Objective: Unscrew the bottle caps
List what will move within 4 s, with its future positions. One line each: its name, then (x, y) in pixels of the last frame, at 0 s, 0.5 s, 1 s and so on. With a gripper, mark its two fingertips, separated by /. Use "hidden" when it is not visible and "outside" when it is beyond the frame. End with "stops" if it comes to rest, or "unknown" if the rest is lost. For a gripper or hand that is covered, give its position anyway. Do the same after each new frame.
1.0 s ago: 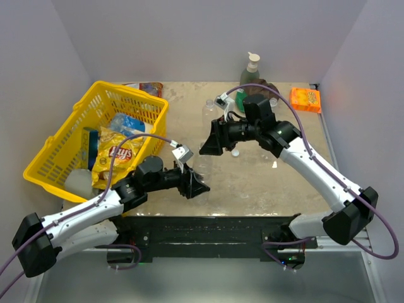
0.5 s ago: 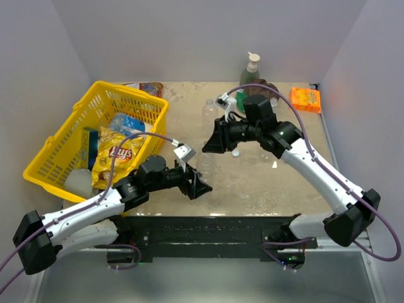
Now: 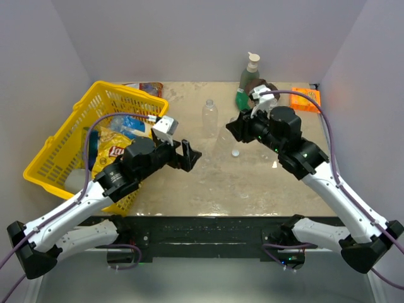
clear plastic bottle: (223, 143) (218, 151) (214, 151) stops
robot's left gripper: (180, 143)/(200, 153) (164, 130)/(186, 134) (162, 135)/(184, 137) (162, 135)/(183, 138) (162, 136)/(183, 138) (162, 136)/(183, 138) (153, 132)/(175, 133) (150, 130)/(173, 130) unknown
robot's right gripper: (228, 125)/(234, 122) (216, 137)/(222, 134) (209, 138)/(215, 135) (207, 138)/(212, 135) (203, 141)/(219, 132) (202, 141)/(222, 130) (229, 103)/(254, 99) (293, 90)/(323, 96) unknown

